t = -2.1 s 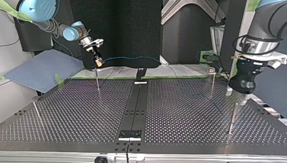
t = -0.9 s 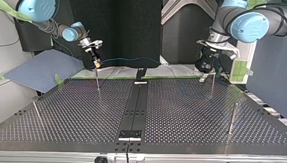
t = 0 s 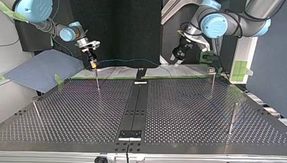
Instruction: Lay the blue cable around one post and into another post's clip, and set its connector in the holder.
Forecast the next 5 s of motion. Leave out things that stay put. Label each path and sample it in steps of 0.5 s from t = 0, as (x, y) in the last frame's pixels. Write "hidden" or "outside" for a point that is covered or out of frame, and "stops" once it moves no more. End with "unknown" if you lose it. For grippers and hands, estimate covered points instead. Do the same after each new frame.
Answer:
robot's left gripper: (174, 62) (165, 62) (160, 48) (153, 50) (149, 60) (146, 62) (146, 60) (145, 61) (144, 59) (142, 55) (140, 54)

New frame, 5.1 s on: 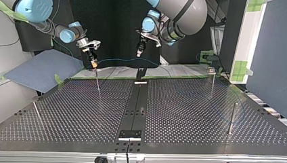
robot's left gripper: (138, 54) (136, 53) (135, 54) (136, 57) (137, 59) (137, 59) (137, 59) (137, 59) (138, 59) (135, 60) (130, 59)

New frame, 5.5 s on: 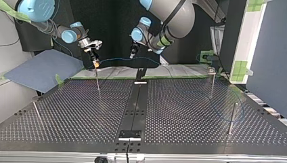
robot's left gripper: (131, 56) (136, 58) (140, 62) (141, 62) (141, 62) (138, 60) stops

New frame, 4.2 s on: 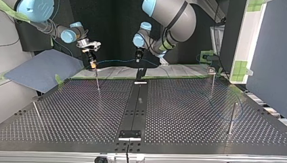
blue cable: (173, 85) (173, 85) (173, 85) (170, 85) (166, 85) (163, 84) (161, 84) (160, 84) stops
robot's left gripper: (138, 61) (137, 61) (136, 60) (129, 60) (123, 62) (116, 61) (112, 59) (110, 57) (106, 58) (107, 61) (108, 62)
robot's right gripper: (95, 65) (95, 65) (93, 65) (88, 65) (82, 66) (77, 67) (72, 68) (71, 68) (69, 70) (67, 70) (65, 71)

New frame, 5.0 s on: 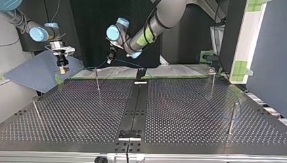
robot's left gripper: (108, 62) (110, 63) (109, 62) (110, 64) (110, 64) (113, 67) stops

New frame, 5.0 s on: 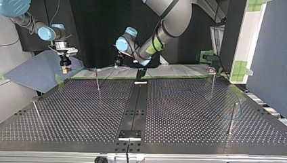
blue cable: (161, 88) (160, 89) (159, 90) (159, 91) (159, 93) (158, 94) (157, 95) (156, 96) stops
robot's left gripper: (115, 67) (115, 71) (116, 74) (117, 75) (118, 77) (120, 79) (119, 78) (120, 83) (120, 83) (121, 84) (122, 85)
robot's right gripper: (67, 71) (67, 72) (67, 72) (67, 72) (69, 73) (67, 75) (69, 77) (65, 80) (64, 82) stops

